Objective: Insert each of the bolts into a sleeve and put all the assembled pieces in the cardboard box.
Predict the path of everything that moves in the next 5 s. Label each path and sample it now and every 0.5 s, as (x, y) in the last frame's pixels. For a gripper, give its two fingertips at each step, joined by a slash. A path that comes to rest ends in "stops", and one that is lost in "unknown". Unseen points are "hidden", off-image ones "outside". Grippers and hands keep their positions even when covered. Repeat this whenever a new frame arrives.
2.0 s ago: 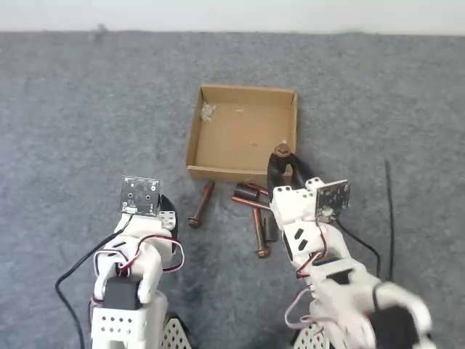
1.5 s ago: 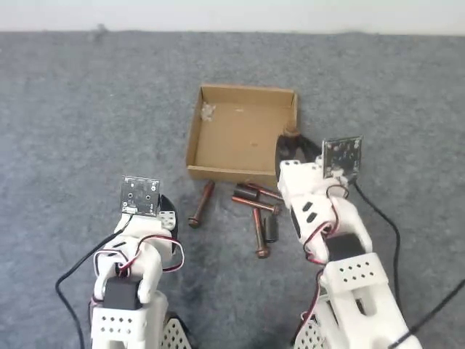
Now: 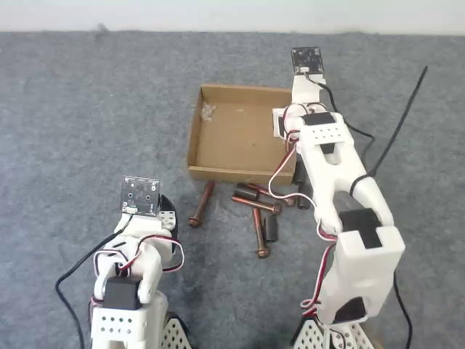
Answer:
right gripper: (283, 131)/(296, 130) (285, 131)/(302, 130) (287, 132)/(307, 131) (291, 139)/(313, 137) (300, 169)/(321, 169) (302, 184)/(323, 184) (299, 188)/(319, 188) (297, 192)/(316, 191) (301, 194)/(315, 193) (296, 195)/(310, 193) (302, 189)/(316, 187)

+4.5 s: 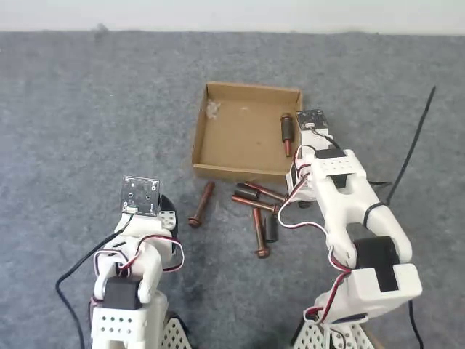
copper bolt: (201, 205) (201, 205) (201, 205) (201, 205) (201, 205) (201, 205) hidden hidden hidden (176, 187) (176, 187)
left gripper: (156, 194)/(161, 194) (156, 194)/(161, 194) (162, 189)/(167, 189) (167, 184)/(172, 185) (171, 177)/(176, 178) (178, 192)/(191, 193) (193, 209)/(213, 210) (180, 202)/(197, 198) (166, 194)/(182, 186) (155, 187)/(170, 176) (156, 187)/(169, 176)
right gripper: (296, 195)/(310, 193) (302, 189)/(316, 187) (311, 198)/(325, 196) (319, 206)/(333, 206) (326, 213)/(340, 213) stops

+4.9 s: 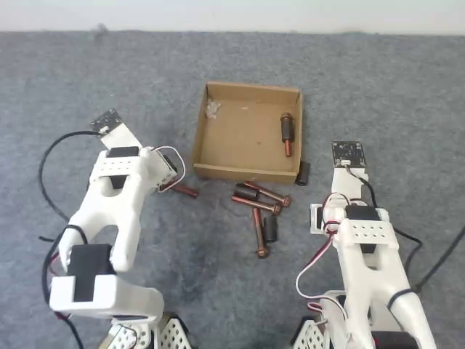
copper bolt: (176, 187) (176, 187) (174, 197) (174, 203) (174, 202) (174, 199) (174, 196) (170, 190) (166, 184) stops
black sleeve: hidden hidden hidden hidden hidden hidden hidden hidden (270, 169) (270, 154) (263, 139)
left gripper: (155, 187)/(168, 175) (161, 188)/(174, 179) (166, 187)/(177, 185) (167, 186)/(183, 188) (166, 186)/(184, 187) (167, 184)/(182, 186) (168, 183)/(179, 184) (165, 179)/(175, 180) (161, 175)/(171, 175) stops
right gripper: (326, 214)/(340, 214) (326, 214)/(340, 214) (326, 214)/(340, 214) (326, 214)/(340, 214) (326, 214)/(340, 214) (326, 214)/(340, 214) (326, 214)/(340, 214) (301, 197)/(315, 195) (269, 175)/(284, 171) (261, 155)/(278, 152) (254, 141)/(271, 138)

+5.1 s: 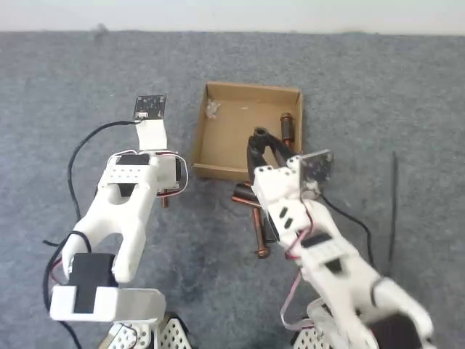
copper bolt: (165, 185) (165, 183) (165, 182) (165, 181) (163, 172) (153, 129) (191, 116) (223, 127) (231, 139) (237, 150) (242, 153)
black sleeve: (261, 137) (254, 149) (256, 178) (251, 181) (240, 185) (241, 188) (241, 188) (241, 188) (241, 188) hidden hidden
left gripper: (160, 176)/(169, 176) (160, 174)/(169, 174) (160, 174)/(169, 174) (160, 172)/(169, 172) (158, 161)/(167, 161) (147, 120)/(157, 121) (185, 109)/(195, 110) (218, 121)/(228, 123) (226, 133)/(235, 134) (232, 145)/(242, 147) (237, 148)/(246, 150)
right gripper: (252, 138)/(269, 135) (246, 150)/(262, 147) (248, 179)/(263, 176) (244, 182)/(259, 178) (233, 187)/(248, 182) stops

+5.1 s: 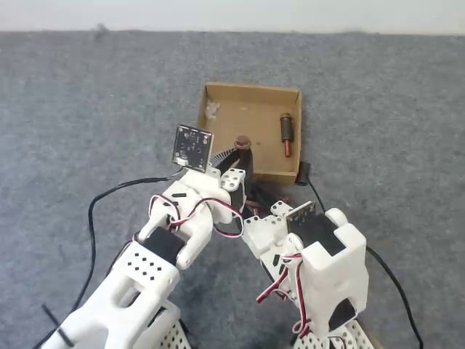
copper bolt: (243, 153) (243, 153) (242, 152) (240, 150) (239, 152) (242, 156) (242, 172) (244, 176) (244, 183) hidden (246, 182)
left gripper: (238, 148)/(247, 151) (238, 148)/(248, 150) (237, 146)/(247, 148) (235, 144)/(244, 146) (234, 146)/(243, 149) (237, 150)/(247, 152) (237, 168)/(246, 171) (238, 170)/(251, 177) (234, 164)/(265, 184) (207, 142)/(245, 151) (176, 144)/(181, 143)

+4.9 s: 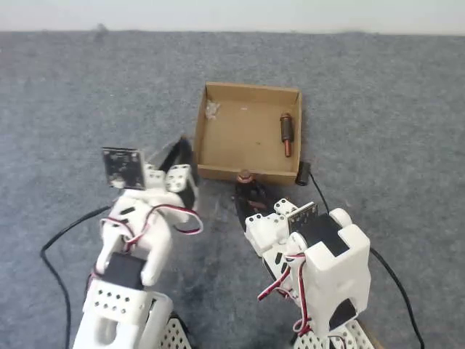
copper bolt: (245, 183) (252, 178) (264, 170) (270, 155) (277, 135) (280, 125) (278, 133) (277, 139) (278, 141) (278, 142) hidden
black sleeve: (245, 185) (252, 179) (264, 171) (270, 155) (277, 133) hidden hidden hidden hidden hidden hidden
left gripper: (180, 138)/(185, 137) (162, 168)/(166, 167) (152, 191)/(156, 190) stops
right gripper: (237, 185)/(253, 182) (244, 179)/(261, 175) (256, 170)/(273, 167) (261, 154)/(278, 152) (268, 131)/(286, 129) (273, 121)/(289, 119) (272, 129)/(286, 127) (269, 134)/(285, 133) (268, 136)/(286, 133) (264, 143)/(284, 139) (254, 161)/(272, 153)

